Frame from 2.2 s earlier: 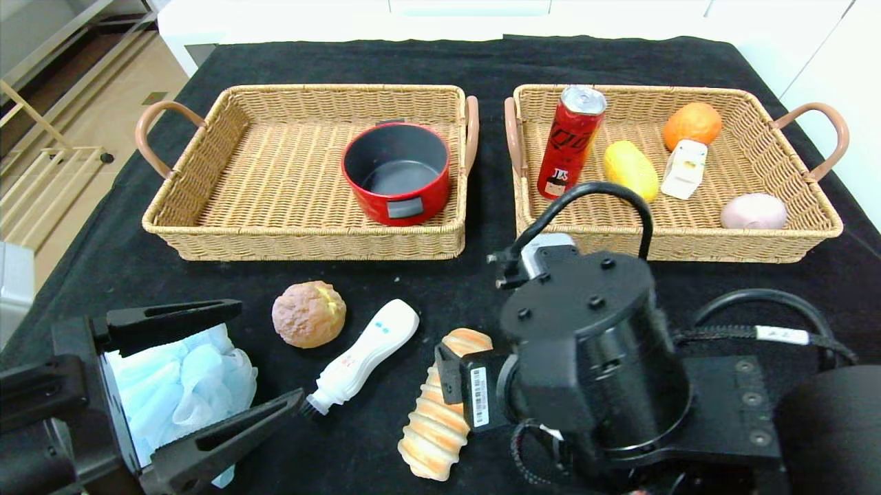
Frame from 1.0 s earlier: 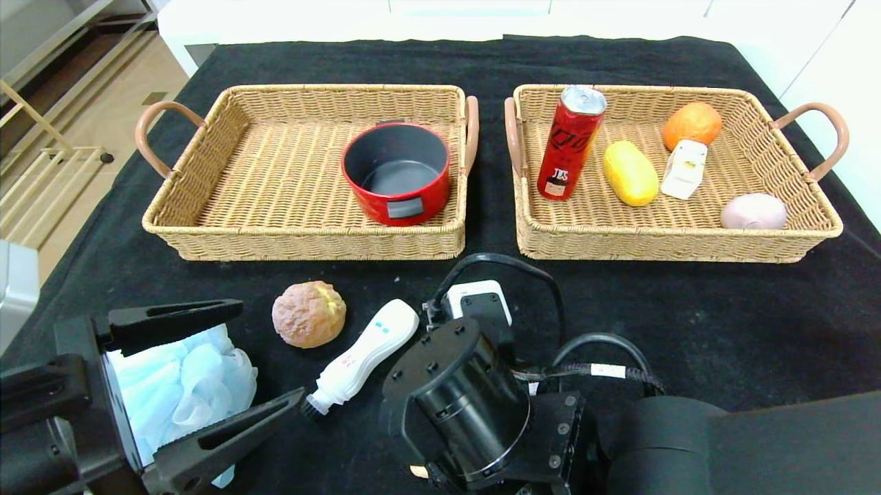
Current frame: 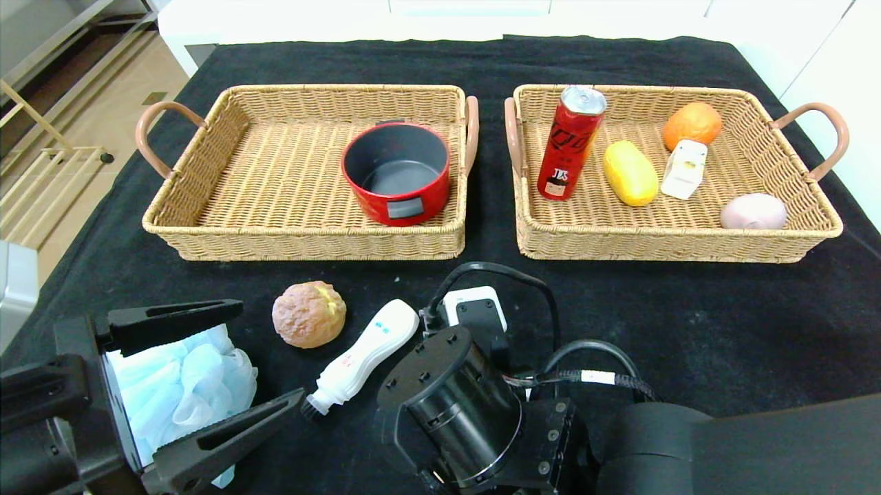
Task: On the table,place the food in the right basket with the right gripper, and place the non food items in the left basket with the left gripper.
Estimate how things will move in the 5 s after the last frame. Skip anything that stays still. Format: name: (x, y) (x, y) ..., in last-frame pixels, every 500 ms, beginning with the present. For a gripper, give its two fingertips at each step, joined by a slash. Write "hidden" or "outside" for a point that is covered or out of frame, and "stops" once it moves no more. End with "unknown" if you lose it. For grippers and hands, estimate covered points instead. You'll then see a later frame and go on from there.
striped long bread roll: hidden hidden hidden (562, 351) (604, 319) (661, 260) (685, 217) (683, 193) (682, 169) (662, 163) (643, 168)
yellow mango: (630, 173) (630, 173) (630, 173) (630, 173) (630, 173) (630, 173) (630, 173) (630, 173) (629, 173) (621, 164) (605, 151)
robot's right gripper: (447, 373)/(471, 369) (449, 374)/(470, 370) (460, 367)/(480, 363) (536, 338)/(555, 335) (605, 284)/(625, 281) (659, 237)/(676, 234) (685, 163)/(702, 160) (686, 136)/(702, 135) (678, 142)/(694, 141) (668, 144)/(705, 141) (659, 150)/(719, 144)

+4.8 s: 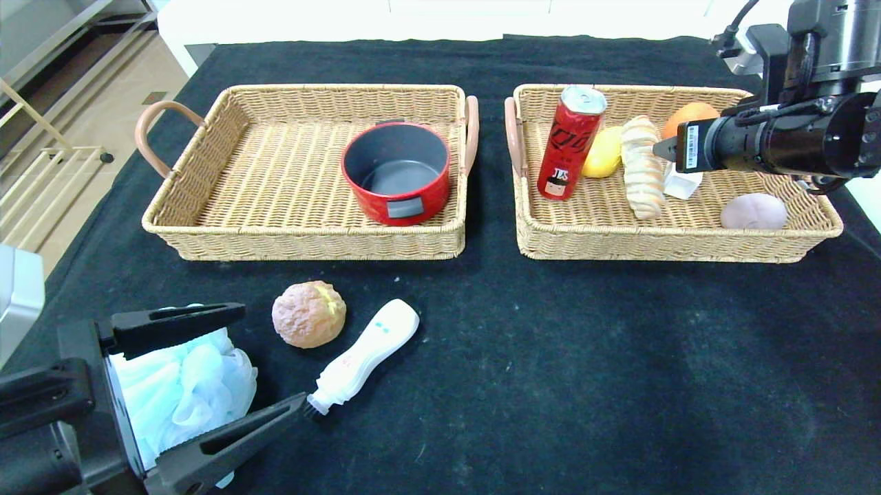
light blue bath pouf: (178, 392) (178, 392) (178, 392) (178, 392) (178, 392) (178, 392) (178, 392) (178, 392) (174, 398) (175, 408) (178, 410)
robot's left gripper: (242, 313)/(296, 402) (241, 312)/(294, 402) (235, 311)/(292, 394) (223, 327)/(289, 412) (182, 340)/(254, 426) (108, 311)/(196, 377) (56, 309)/(164, 347) (111, 336)/(210, 357) (115, 377)/(211, 395) (145, 401)/(232, 420) (161, 411)/(227, 426)
robot's right gripper: (661, 147)/(715, 142) (653, 157)/(720, 149) (641, 232)/(706, 208) (675, 346)/(716, 281) (717, 457)/(732, 349) (733, 475)/(746, 363) (727, 464)/(744, 362) (722, 462)/(741, 363) (707, 464)/(728, 370) (700, 465)/(722, 373) (700, 464)/(722, 372)

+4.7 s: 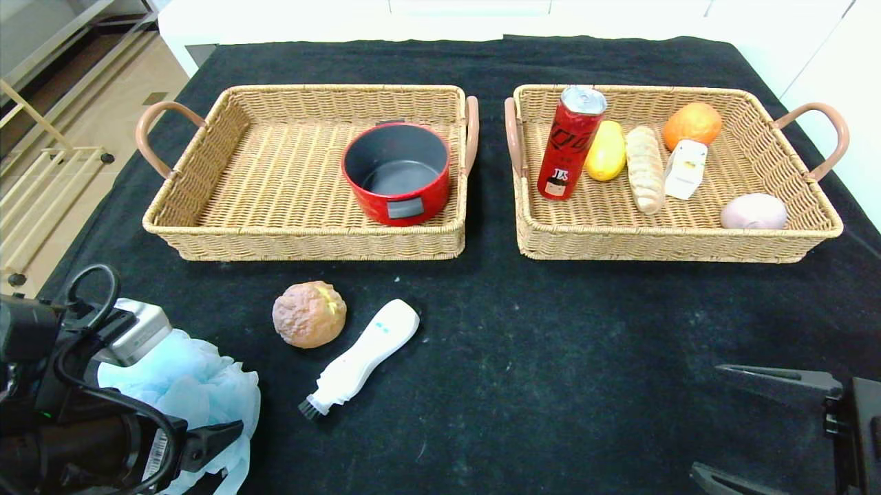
light blue bath pouf: (176, 411) (179, 409) (181, 406) (182, 403) (151, 359) (116, 278) (131, 179) (189, 114) (251, 100) (275, 111) (282, 133)
robot's left gripper: (149, 409)/(235, 428) (170, 414)/(220, 425) (178, 417)/(212, 425) (177, 416)/(210, 423) (146, 382)/(180, 390) (107, 306)/(143, 313) (124, 206)/(160, 211) (184, 131)/(218, 135) (240, 101)/(269, 105) (267, 128)/(292, 132) (252, 132)/(306, 140)
robot's right gripper: (700, 465)/(722, 372) (700, 464)/(722, 372) (696, 466)/(719, 375) (693, 466)/(716, 377) (692, 470)/(714, 380) (693, 464)/(716, 375) (701, 428)/(729, 352) (715, 373)/(748, 316) stops

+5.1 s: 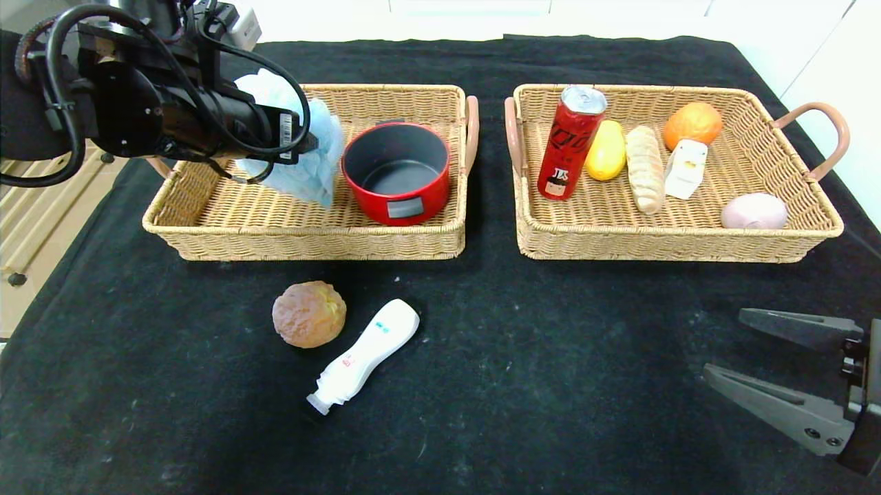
light blue bath pouf: (284, 139) (286, 153) (289, 166) (290, 177) stops
robot's left gripper: (248, 132)/(308, 140) (239, 135)/(310, 145) (217, 130)/(298, 143) (252, 167)/(334, 188) (290, 246)/(367, 283) (313, 290)/(385, 338) (343, 319)/(409, 373) (350, 323)/(413, 376) (363, 312)/(426, 360) (374, 324)/(414, 354) (379, 330)/(409, 353)
robot's right gripper: (713, 369)/(747, 316) (712, 371)/(746, 318) (709, 374)/(744, 321) (705, 379)/(739, 325) (702, 381)/(737, 327) (702, 383)/(736, 328) stops

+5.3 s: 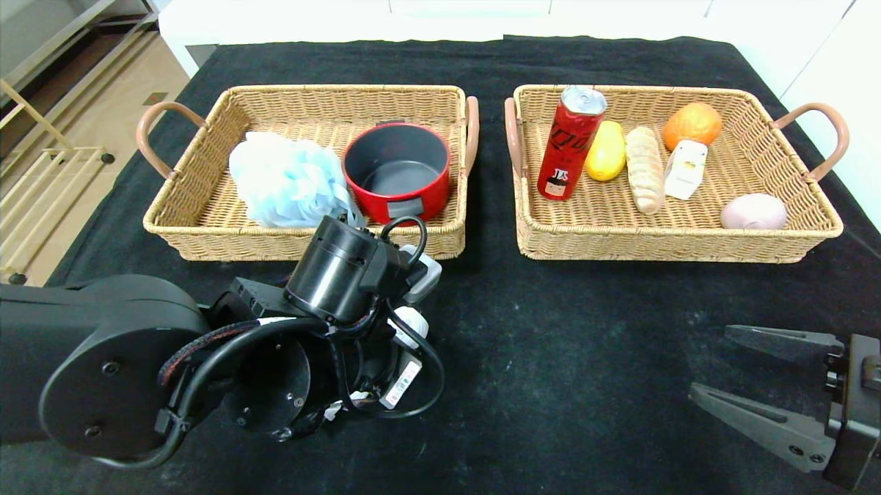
white bottle with brush tip: (369, 362) (368, 360) (355, 340) (349, 283) (342, 226) (335, 165) (325, 99) (346, 85) (385, 131) (401, 151) (407, 157)
robot's left gripper: (380, 331)/(410, 354) (379, 329)/(409, 352) (359, 307)/(392, 328) (341, 256)/(378, 272) (321, 191)/(362, 201) (315, 149)/(357, 157) (298, 73)/(342, 76) (314, 54)/(354, 56) (341, 81)/(386, 84) (334, 88)/(399, 93) (308, 115)/(388, 126)

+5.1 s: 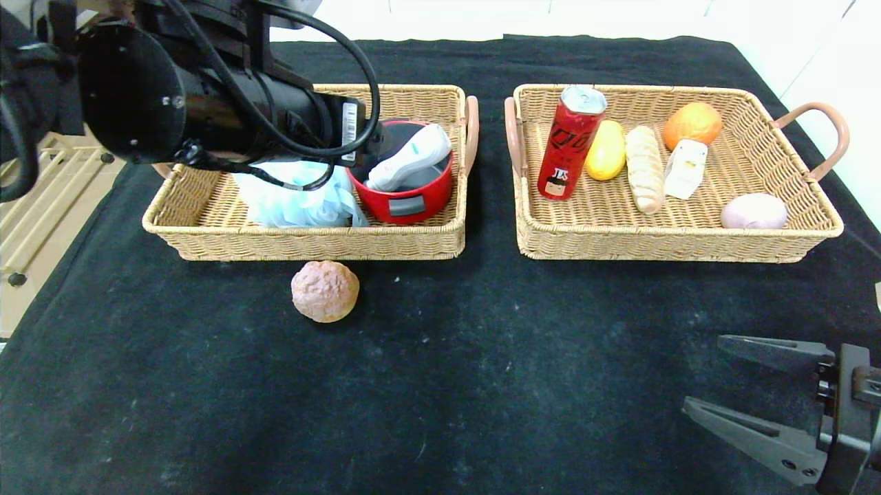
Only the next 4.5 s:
round brown puff bun: (325, 292) (325, 292) (325, 292) (325, 292) (325, 292) (325, 292) (325, 290) (342, 291) (365, 291) (437, 311)
robot's left gripper: (302, 122)/(384, 134) (263, 179)/(354, 184) (245, 265)/(336, 273) (263, 278)/(347, 281) (282, 280)/(361, 282) (292, 285)/(357, 287) (308, 287)/(342, 288) (307, 288)/(342, 289) (323, 280)/(360, 284) (404, 304)/(441, 315)
robot's right gripper: (693, 401)/(725, 342) (692, 409)/(723, 347) (690, 410)/(721, 348) (690, 410)/(721, 348) (690, 410)/(721, 348) (690, 411)/(721, 349) (689, 411)/(720, 350) (689, 412)/(720, 350) (703, 403)/(734, 339) (731, 368)/(766, 313)

